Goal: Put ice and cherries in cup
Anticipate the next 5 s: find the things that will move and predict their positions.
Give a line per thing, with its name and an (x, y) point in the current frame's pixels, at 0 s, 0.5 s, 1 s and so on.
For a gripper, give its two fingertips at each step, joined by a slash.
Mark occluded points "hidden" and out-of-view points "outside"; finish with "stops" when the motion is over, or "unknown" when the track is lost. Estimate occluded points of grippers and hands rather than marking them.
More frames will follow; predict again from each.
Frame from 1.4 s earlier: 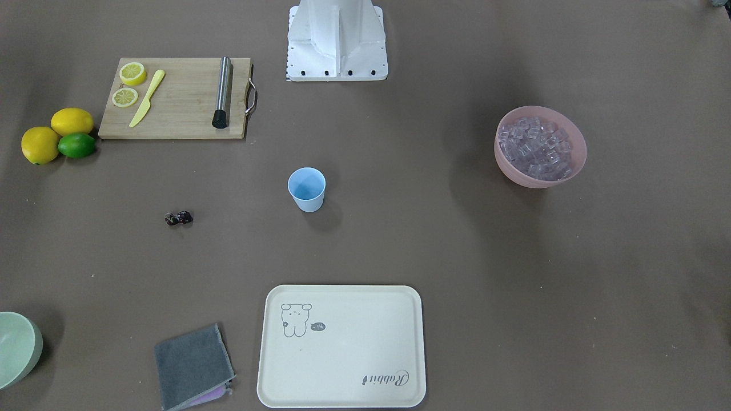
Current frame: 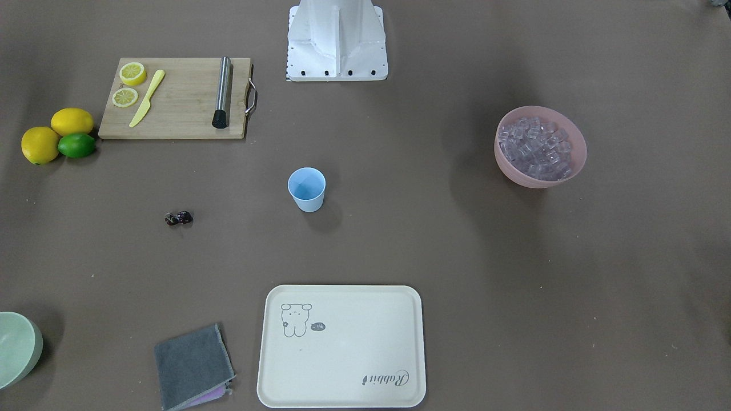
robot's left gripper: outside outside outside outside outside outside outside/(712, 118) (698, 146)/(646, 130) (639, 155)/(591, 147) (586, 150)/(545, 144) (565, 153)/(526, 146)

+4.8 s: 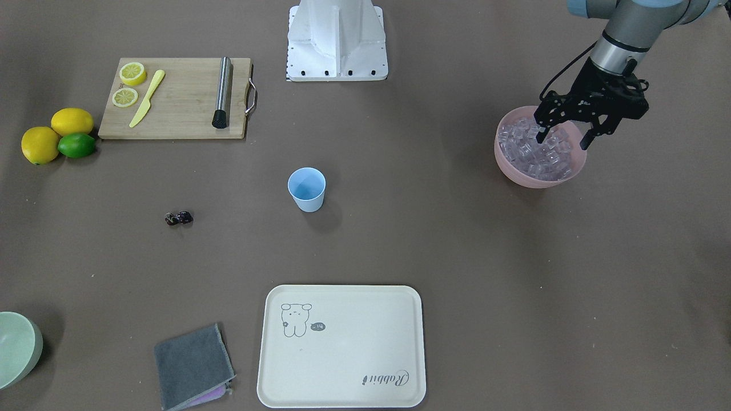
clear ice cube: (533, 167) (533, 167) (533, 167) (533, 167) (533, 167) (534, 166) (535, 165) (535, 165) (516, 159) (486, 150) (455, 142)
robot's left gripper: (572, 149)/(532, 142) (560, 162)/(522, 155) (556, 166)/(524, 161) (552, 165)/(520, 160) (547, 164)/(517, 159) (542, 166)/(519, 162) (536, 165)/(525, 163) (537, 164)/(526, 162) (553, 158)/(542, 156) (552, 147)/(540, 144) (462, 139)/(451, 134)

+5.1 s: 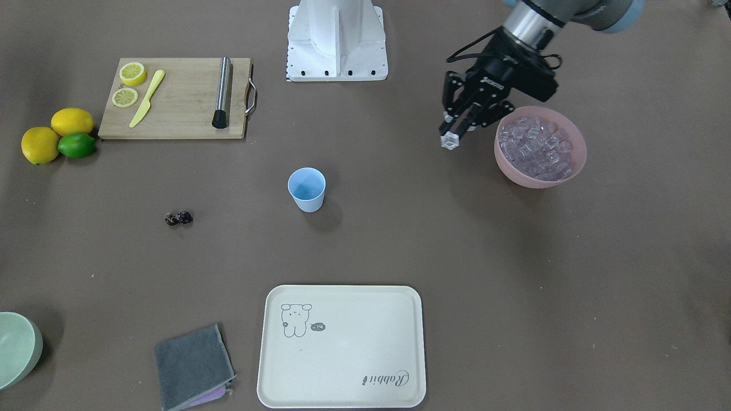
clear ice cube: (450, 140) (382, 147) (328, 157) (306, 174) (305, 182) (306, 189) stops
robot's left gripper: (443, 138)/(432, 133) (360, 139)/(348, 134) (330, 153)/(318, 150) (310, 170)/(298, 167) (309, 175)/(297, 173) (309, 172)/(296, 170) (329, 164)/(287, 155) (381, 130)/(336, 120) (476, 107)/(428, 101) (539, 100)/(494, 96) (562, 121)/(521, 116)

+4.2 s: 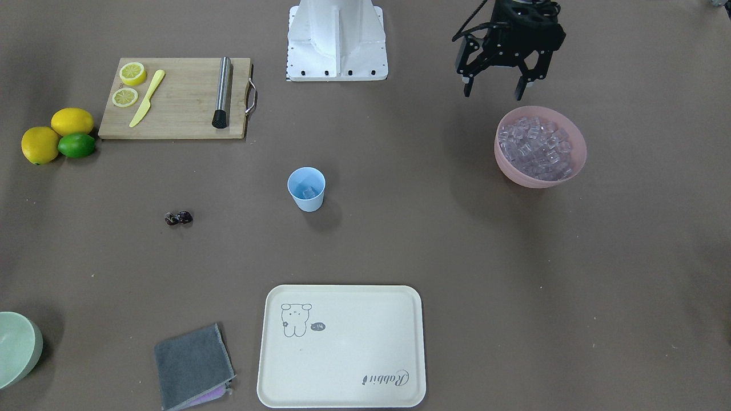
robot's left gripper: (515, 99)/(469, 95) (551, 111)/(509, 106) (569, 124)/(529, 120) (560, 131)/(536, 129) (552, 133)/(530, 131) (546, 135)/(526, 132) (547, 136)/(528, 133) (547, 137)/(528, 134) (545, 136)/(526, 134) (542, 136)/(524, 134) (538, 136)/(527, 134)

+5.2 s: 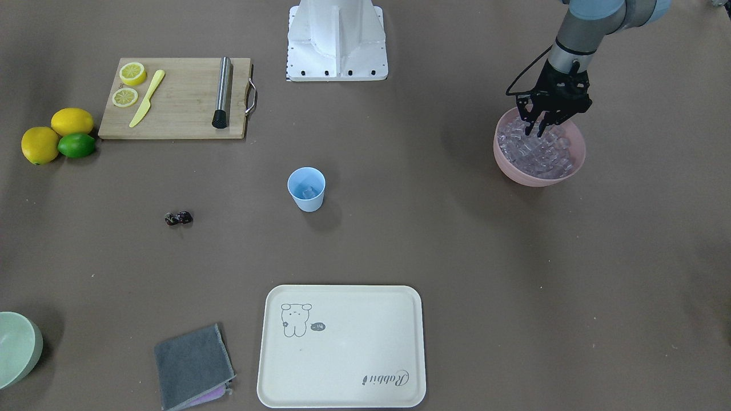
clear ice cube: (532, 135) (513, 138) (493, 142) (463, 147) (379, 156) (331, 165) (321, 172) (310, 180) (310, 185) (312, 189) (312, 191)
robot's left gripper: (537, 135)/(528, 134) (540, 135)/(531, 134) (531, 144)/(521, 143) (463, 153)/(453, 150) (367, 158)/(357, 155) (331, 169)/(321, 167) (326, 178)/(316, 176) (314, 185)/(304, 183) (313, 185)/(296, 182) (341, 171)/(297, 163) (450, 156)/(402, 153)

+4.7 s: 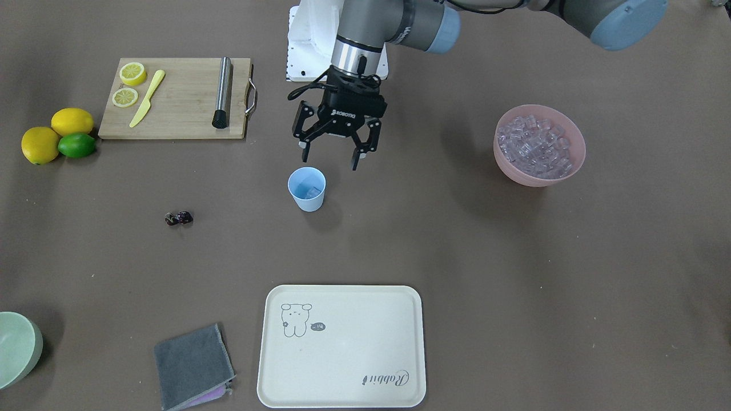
robot's left gripper: (369, 164)/(324, 157) (490, 153)/(442, 152) (560, 127)/(514, 130) (554, 130)/(508, 128) (559, 132)/(515, 124) (560, 137)/(521, 124) (542, 135)/(510, 122) (539, 139)/(511, 127) (538, 141)/(511, 129) (532, 143)/(506, 131) (526, 141)/(507, 132)

